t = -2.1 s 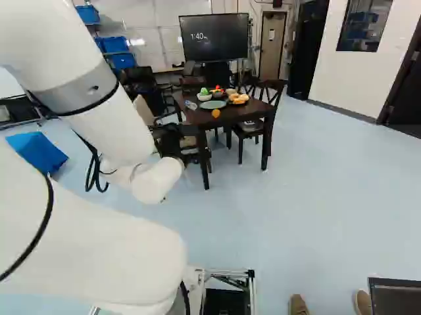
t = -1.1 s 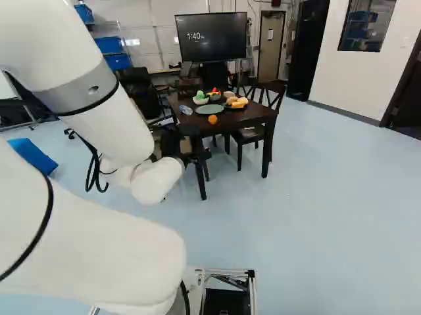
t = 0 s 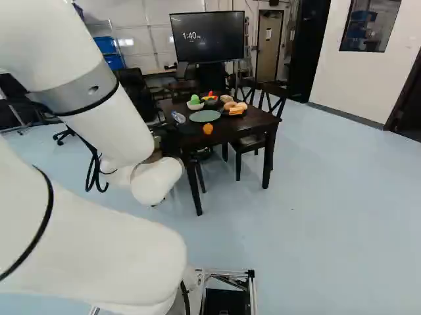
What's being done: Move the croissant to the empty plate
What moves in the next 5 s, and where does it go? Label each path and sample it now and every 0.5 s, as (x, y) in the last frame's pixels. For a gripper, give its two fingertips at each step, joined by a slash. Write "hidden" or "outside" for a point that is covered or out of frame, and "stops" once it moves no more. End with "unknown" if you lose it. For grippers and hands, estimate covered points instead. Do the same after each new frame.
orange-brown croissant: (208, 129) (206, 134) (204, 138) stops
black gripper with orange tips: (185, 163)/(209, 150) (185, 163)/(208, 150) (185, 161)/(208, 148) (185, 157)/(209, 145) (185, 153)/(209, 141) (185, 143)/(210, 132) (185, 134)/(211, 124) (186, 128)/(212, 120) (187, 125)/(213, 118) (187, 124)/(214, 120) (188, 125)/(216, 124)

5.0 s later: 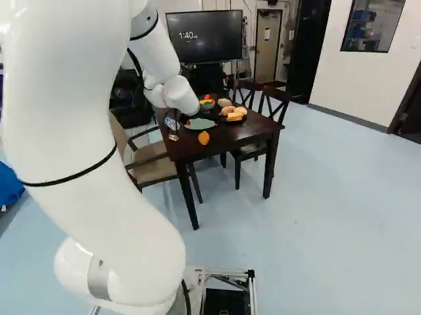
black gripper with orange tips: (188, 125)/(216, 125) (188, 129)/(215, 128) (187, 127)/(215, 125) (188, 127)/(215, 126) (189, 130)/(215, 128) (190, 132)/(215, 130) (191, 132)/(215, 131) (191, 133)/(215, 131) (191, 133)/(216, 131) (192, 135)/(216, 133) (192, 137)/(216, 135)

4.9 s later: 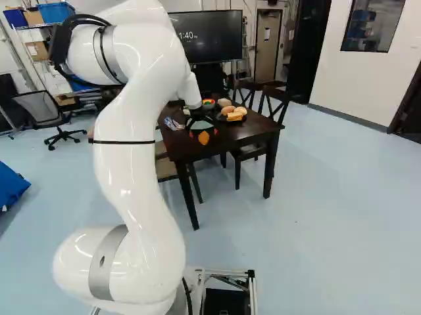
orange-brown croissant: (204, 138) (204, 138) (204, 138) (204, 138) (204, 138) (204, 135) (203, 130) (203, 124) (202, 121) stops
black gripper with orange tips: (192, 137)/(216, 135) (192, 138)/(216, 135) (194, 138)/(215, 135) (197, 138)/(212, 136) (198, 138)/(211, 136) (198, 135)/(211, 133) (197, 130)/(210, 128) (196, 123)/(209, 122) (196, 120)/(208, 119) stops

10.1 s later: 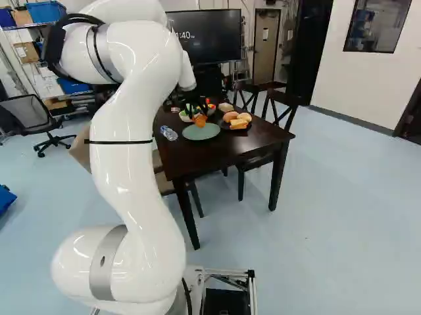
orange-brown croissant: (200, 121) (200, 121) (201, 120) (201, 122) (201, 127) (201, 129) (202, 130) stops
black gripper with orange tips: (194, 120)/(207, 118) (194, 120)/(207, 118) (194, 120)/(207, 118) (195, 122)/(207, 120) (195, 127)/(207, 125) (192, 126)/(208, 124) (189, 126)/(210, 123) (187, 126)/(211, 122) (185, 129)/(210, 124) (184, 131)/(210, 126) (182, 134)/(209, 129)

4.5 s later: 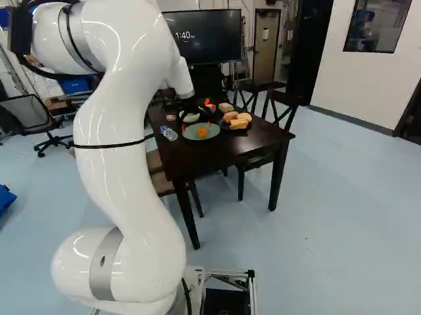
orange-brown croissant: (202, 132) (202, 132) (202, 132) (202, 132) (202, 132) (202, 132) (202, 132) (202, 132) (202, 130) (204, 126) (205, 123)
black gripper with orange tips: (184, 131)/(210, 126) (182, 134)/(209, 129) (180, 137)/(208, 132) (178, 140)/(207, 134) (176, 143)/(206, 137) (176, 146)/(208, 141) (178, 148)/(210, 143) stops

